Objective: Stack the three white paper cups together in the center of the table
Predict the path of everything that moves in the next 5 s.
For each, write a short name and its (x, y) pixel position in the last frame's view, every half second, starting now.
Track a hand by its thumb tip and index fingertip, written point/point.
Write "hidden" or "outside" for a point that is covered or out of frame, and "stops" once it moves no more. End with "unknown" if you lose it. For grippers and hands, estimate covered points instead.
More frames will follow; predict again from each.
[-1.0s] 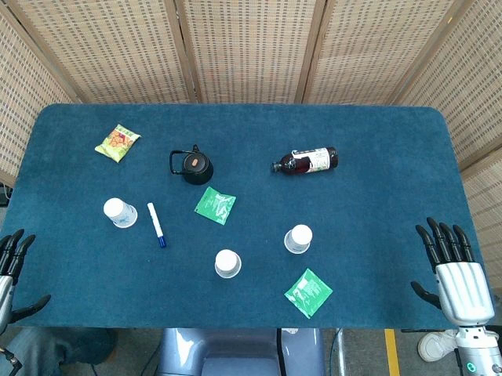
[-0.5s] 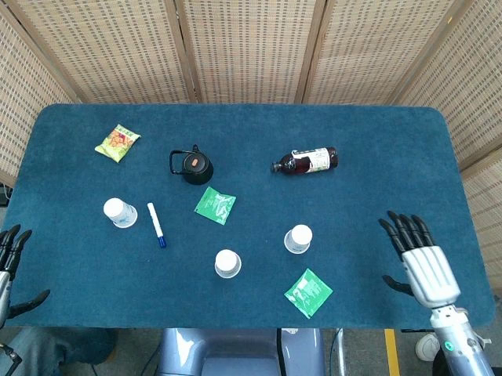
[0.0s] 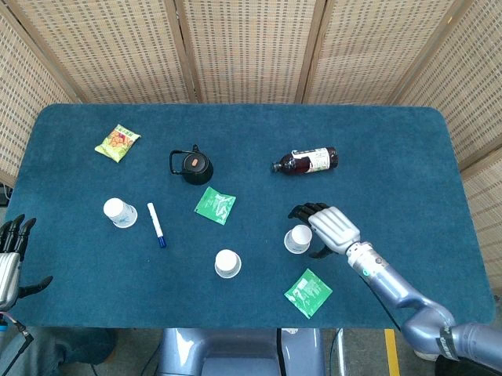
white paper cup: (298, 239) (298, 239) (286, 240) (258, 248) (234, 259) (228, 260) stops
left robot hand: (53, 277)/(35, 219) (57, 275)/(43, 216) (56, 276)/(42, 217) (54, 276)/(39, 217) (53, 276)/(37, 217) (51, 274)/(36, 215) (50, 270)/(34, 211) (76, 240)/(78, 184) (102, 226)/(116, 185) (108, 224)/(120, 191) (110, 221)/(117, 195)
right robot hand: (311, 255)/(289, 216) (305, 250)/(289, 219) (292, 249)/(281, 225) (266, 258)/(252, 232) (242, 268)/(226, 243) (244, 264)/(224, 234) (264, 253)/(231, 210) (335, 246)/(312, 198) (376, 266)/(367, 214) (383, 272)/(377, 219) (385, 271)/(380, 217)

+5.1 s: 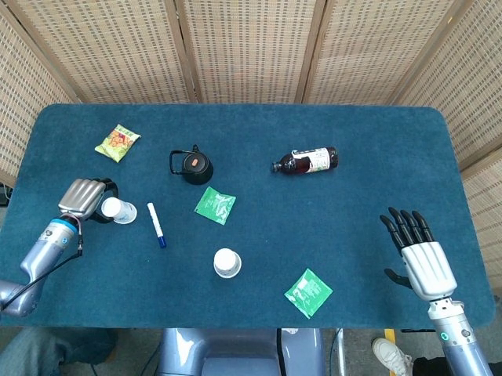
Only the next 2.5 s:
white paper cup: (119, 211) (147, 217) (198, 240) (218, 250) (223, 255) (226, 259)
left robot hand: (110, 220)/(117, 196) (134, 227)/(144, 201) (181, 249)/(198, 221) (204, 259)/(225, 232) (211, 264)/(232, 238) (209, 268)/(242, 230)
right robot hand: (385, 270)/(380, 216) (386, 269)/(382, 215) (389, 267)/(387, 212) (392, 266)/(392, 210) stops

